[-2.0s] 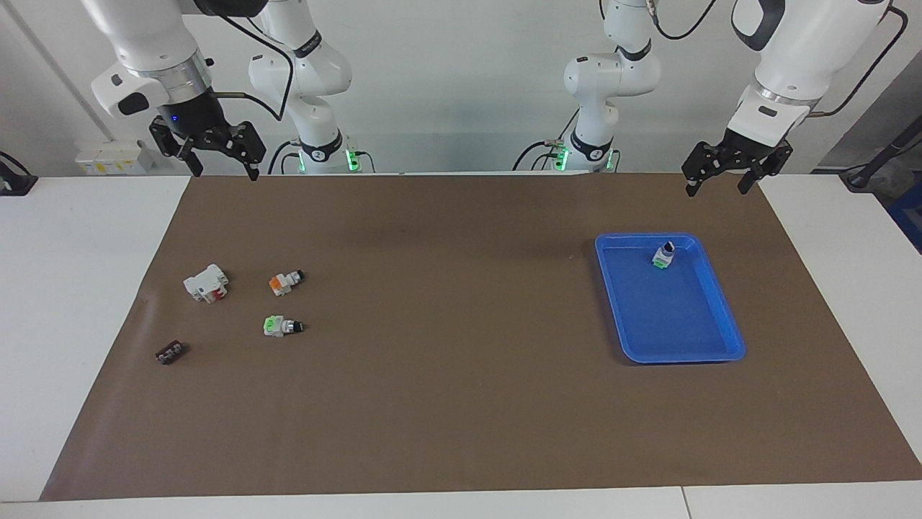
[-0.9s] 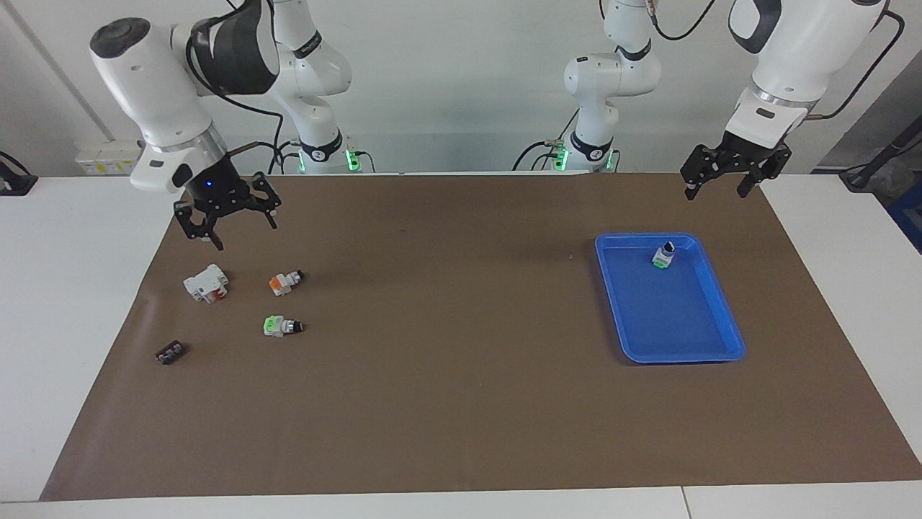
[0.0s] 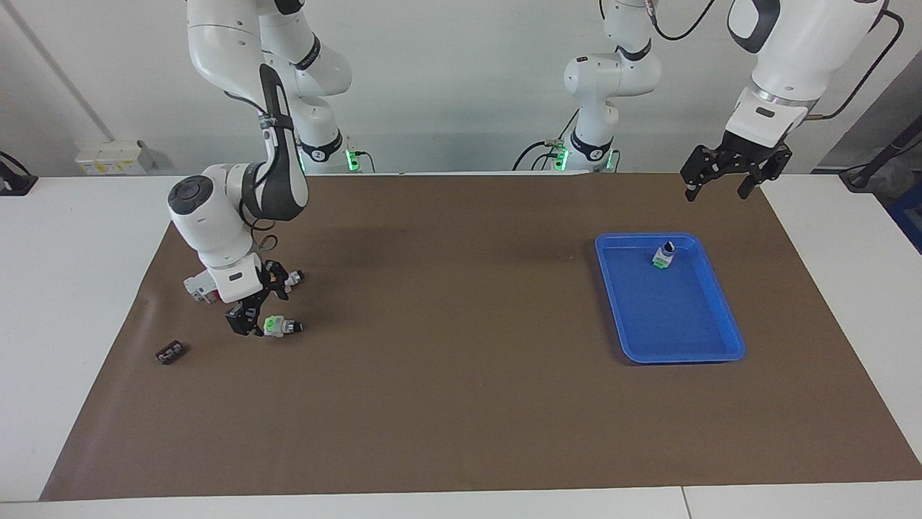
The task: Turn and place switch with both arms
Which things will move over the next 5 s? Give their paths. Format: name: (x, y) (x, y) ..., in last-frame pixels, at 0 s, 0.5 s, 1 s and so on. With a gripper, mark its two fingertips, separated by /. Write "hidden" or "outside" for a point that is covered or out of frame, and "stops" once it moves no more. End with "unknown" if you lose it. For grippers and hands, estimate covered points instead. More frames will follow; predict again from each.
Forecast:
white switch with green patch and black knob: (282, 326) (283, 326) (285, 323) (342, 298) (425, 258) (500, 189) (524, 173) (542, 165) (550, 164) stops
robot's left gripper: (692, 196)/(741, 193) (689, 197)/(738, 194) (689, 197)/(737, 194) (689, 196)/(737, 193) (686, 197)/(734, 194) (666, 196)/(697, 194) (646, 180)/(659, 178) (619, 161)/(624, 159) (583, 149)/(588, 147) (577, 155)/(580, 153) (580, 162)/(583, 160)
robot's right gripper: (259, 334)/(281, 301) (264, 344)/(282, 312) (272, 335)/(279, 320) (357, 304)/(360, 288) (459, 245)/(459, 229) (500, 200)/(501, 186) (513, 193)/(513, 180) (532, 185)/(532, 172) stops

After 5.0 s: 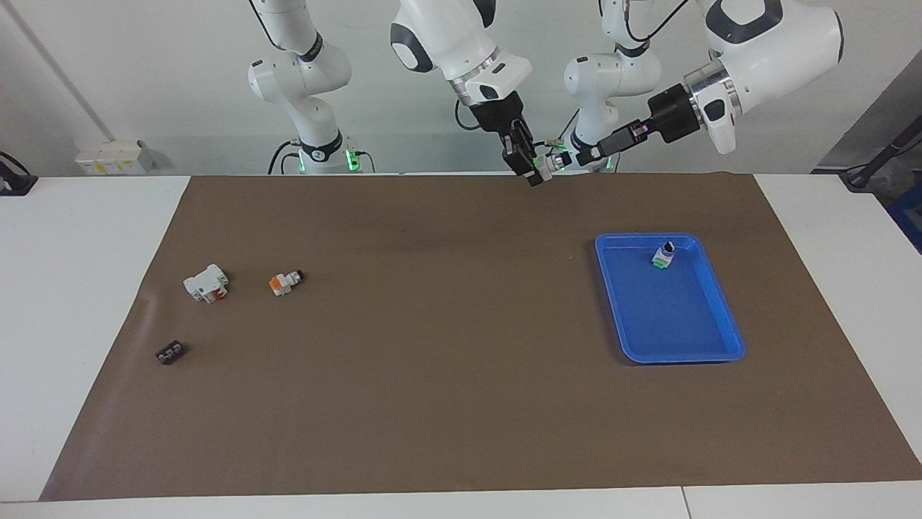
white switch with green patch and black knob: (550, 164) (550, 164) (550, 164) (550, 164) (549, 165) (547, 166) (546, 167) (546, 168) (546, 171) (548, 181) (567, 195)
robot's left gripper: (580, 161)/(583, 160) (574, 163)/(577, 161) (569, 165)/(571, 163) (570, 165)/(571, 164) (570, 165)/(570, 163) (568, 166)/(567, 163) (567, 167)/(565, 162) (567, 166)/(564, 161) (567, 168)/(564, 163) (570, 174)/(567, 169) (582, 185)/(578, 181)
robot's right gripper: (538, 184)/(538, 171) (538, 184)/(538, 172) (538, 184)/(538, 172) (538, 184)/(538, 172) (537, 185)/(537, 172) (535, 186)/(535, 174) (534, 188)/(534, 176) (534, 189)/(535, 177) (535, 192)/(536, 179) (536, 191)/(538, 170) (502, 210)/(511, 179)

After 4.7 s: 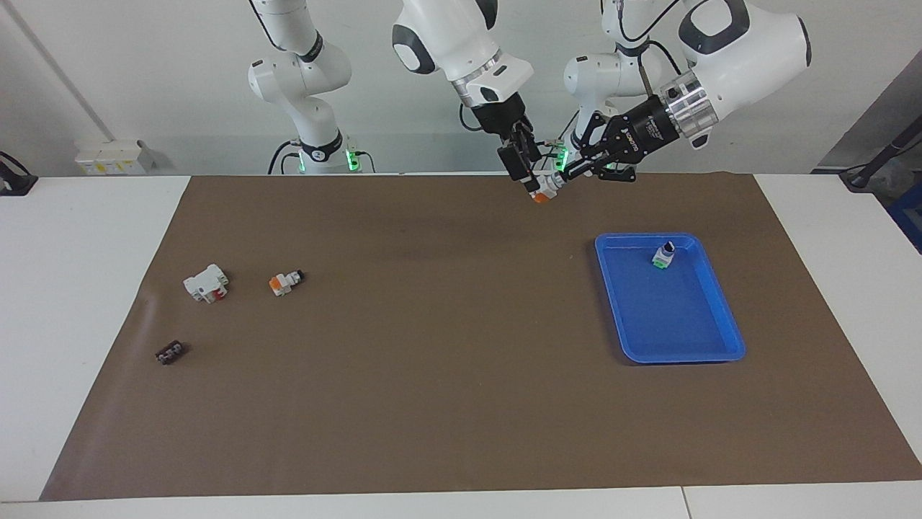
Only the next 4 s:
white switch with green patch and black knob: (549, 186) (576, 199) (604, 211) (635, 211) (648, 213) (644, 239) (638, 276) (638, 285) (638, 285)
robot's left gripper: (571, 176)/(568, 171) (589, 190)/(586, 186) (623, 200)/(621, 196) (655, 202)/(657, 199) (660, 203)/(664, 202) (658, 220)/(663, 220) (662, 219)/(682, 220) (665, 190)/(688, 192) (668, 185)/(702, 188)
robot's right gripper: (536, 190)/(538, 163) (469, 227)/(486, 196) (366, 268)/(407, 238) (269, 264)/(324, 252) (178, 189)/(239, 187) (169, 174)/(225, 176) (170, 176)/(226, 177) (178, 172)/(232, 176) (186, 172)/(238, 176)

